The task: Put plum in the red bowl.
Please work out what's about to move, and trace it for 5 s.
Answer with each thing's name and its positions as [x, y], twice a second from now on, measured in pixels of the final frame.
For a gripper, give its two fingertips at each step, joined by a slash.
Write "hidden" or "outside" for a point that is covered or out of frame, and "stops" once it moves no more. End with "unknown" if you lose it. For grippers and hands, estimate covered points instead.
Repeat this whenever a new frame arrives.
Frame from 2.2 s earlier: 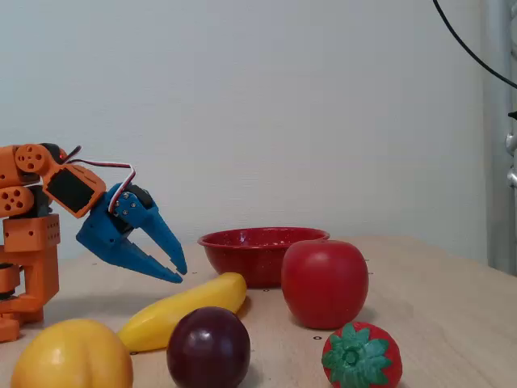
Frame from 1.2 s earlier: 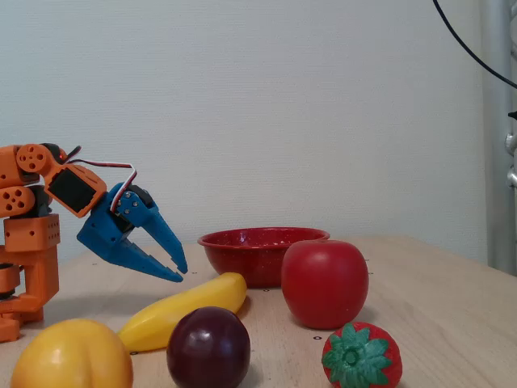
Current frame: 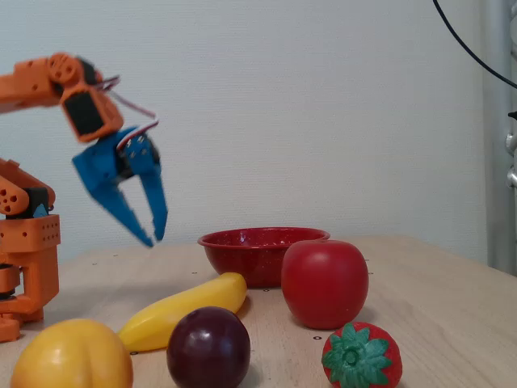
blue gripper: [151, 247]/[159, 240] [176, 204]/[184, 198] [164, 230]/[223, 221] [143, 290]/[279, 252] [141, 333]/[305, 282] [149, 362]/[313, 316] [155, 382]/[319, 340] [159, 386]/[319, 348] [159, 386]/[306, 359] [159, 386]/[293, 371] [162, 383]/[277, 374]

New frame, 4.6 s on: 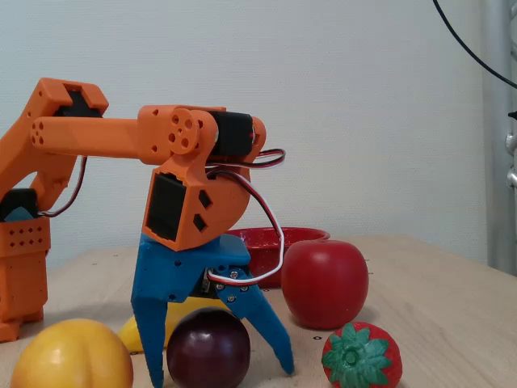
dark purple plum: [208, 349] [209, 349] [208, 349] [219, 288] [236, 150] [227, 93] [227, 142] [250, 197] [270, 230] [286, 255] [287, 255]
blue gripper: [159, 386]/[291, 373] [162, 381]/[274, 374] [163, 377]/[262, 375] [178, 319]/[275, 310] [209, 188]/[290, 156] [215, 130]/[269, 86] [215, 171]/[258, 139] [236, 221]/[273, 200] [246, 237]/[285, 209] [252, 217]/[282, 189] [255, 183]/[259, 177]

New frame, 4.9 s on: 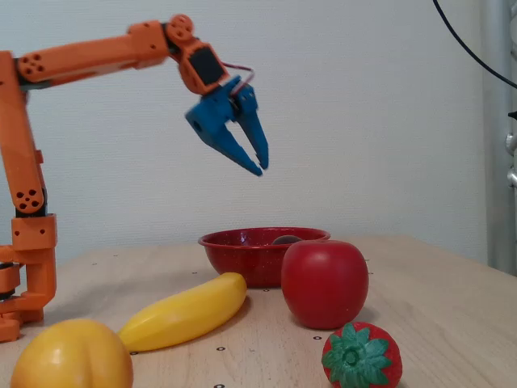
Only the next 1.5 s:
blue gripper: [261, 175]/[266, 169] [229, 215]/[233, 207] [212, 243]/[215, 235] [190, 272]/[194, 264]

